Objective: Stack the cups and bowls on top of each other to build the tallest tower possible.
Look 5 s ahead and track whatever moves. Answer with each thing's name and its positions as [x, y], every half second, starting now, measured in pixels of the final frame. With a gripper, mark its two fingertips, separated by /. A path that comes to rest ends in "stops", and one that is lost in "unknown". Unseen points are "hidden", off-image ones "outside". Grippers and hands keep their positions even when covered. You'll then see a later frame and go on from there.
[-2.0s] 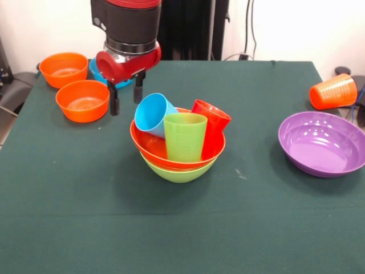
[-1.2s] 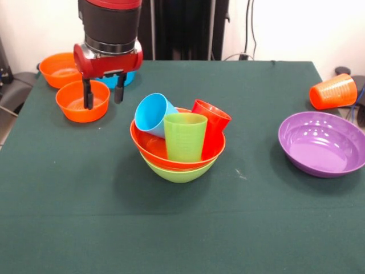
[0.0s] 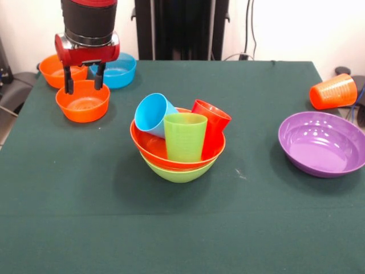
gripper: [97, 90]/[76, 93] [103, 81]/[83, 85] [99, 78]/[79, 82] [108, 91]/[89, 95] [123, 99]/[104, 105] [129, 100]/[111, 106] [131, 100]/[113, 106] [132, 100]/[114, 106] [133, 99]/[115, 105] [135, 98]/[117, 104] [136, 95]/[117, 101]

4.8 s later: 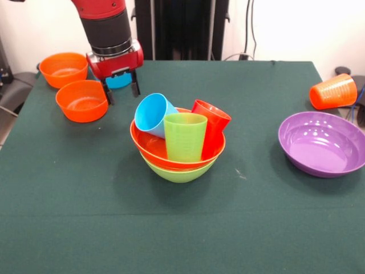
gripper: [136, 97]/[118, 103] [135, 94]/[116, 100] [130, 91]/[111, 97] [125, 92]/[106, 98] [121, 94]/[103, 99] [122, 94]/[105, 99] [120, 92]/[103, 98] [117, 92]/[100, 97] [113, 93]/[97, 98] [113, 92]/[98, 97] [107, 94]/[107, 94]

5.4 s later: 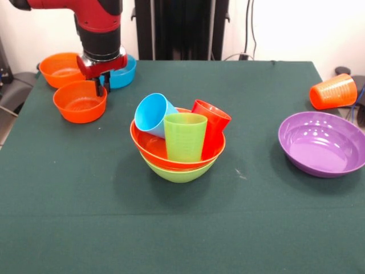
small orange bowl: [80, 102] [75, 106] [56, 92] [64, 73] [90, 50] [131, 37] [182, 36] [189, 35] [185, 34] [181, 43] [179, 57]
gripper: [107, 94]/[107, 94] [101, 94]/[101, 94] [86, 84]/[86, 84] [95, 64]/[95, 64] [114, 42]/[114, 42] [163, 27]/[163, 27] [209, 26]/[209, 26] [217, 25]/[217, 25] [215, 23]/[215, 23] [212, 33]/[212, 33] [210, 47]/[210, 47]

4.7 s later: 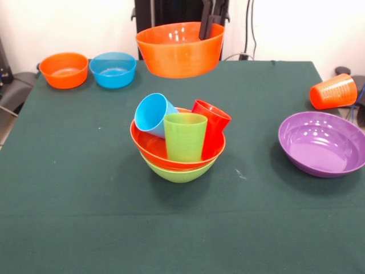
small orange bowl: [180, 50] [179, 62] [183, 75] [185, 85] [182, 91] [172, 96] [170, 101] [173, 101] [175, 99] [173, 96] [179, 97]
gripper: [211, 39]/[211, 39] [208, 51]/[208, 51] [210, 62]/[210, 62] [212, 73]/[212, 73] [208, 79]/[208, 79] [198, 84]/[198, 84] [196, 91]/[196, 91] [199, 90]/[199, 90] [200, 88]/[200, 88] [198, 86]/[198, 86] [202, 89]/[202, 89]

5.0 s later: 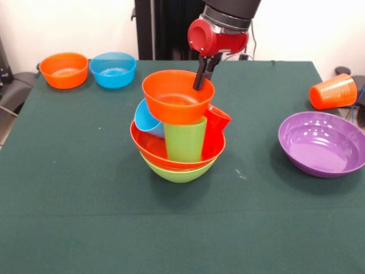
small orange bowl: [179, 97] [183, 99] [184, 99] [185, 103] [188, 108] stops
gripper: [202, 89]/[202, 89] [207, 90]/[207, 90] [209, 90]/[209, 90] [208, 96]/[208, 96] [209, 100]/[209, 100] [209, 100]/[209, 100] [217, 100]/[202, 102] [217, 101]/[202, 102] [219, 99]/[203, 101] [224, 93]/[207, 93] [232, 82]/[215, 82]

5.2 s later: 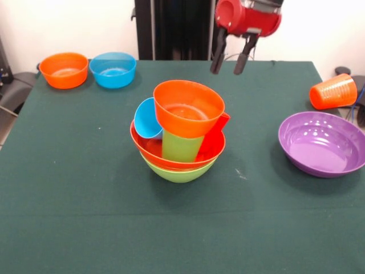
gripper: [238, 71]/[221, 70] [247, 36]/[228, 34] [243, 17]/[223, 13] [235, 8]/[213, 3] [250, 11]/[226, 8] [267, 13]/[244, 11] [270, 28]/[247, 26] [270, 58]/[248, 59] [282, 76]/[262, 78] [282, 87]/[264, 90] [280, 98]/[262, 101]

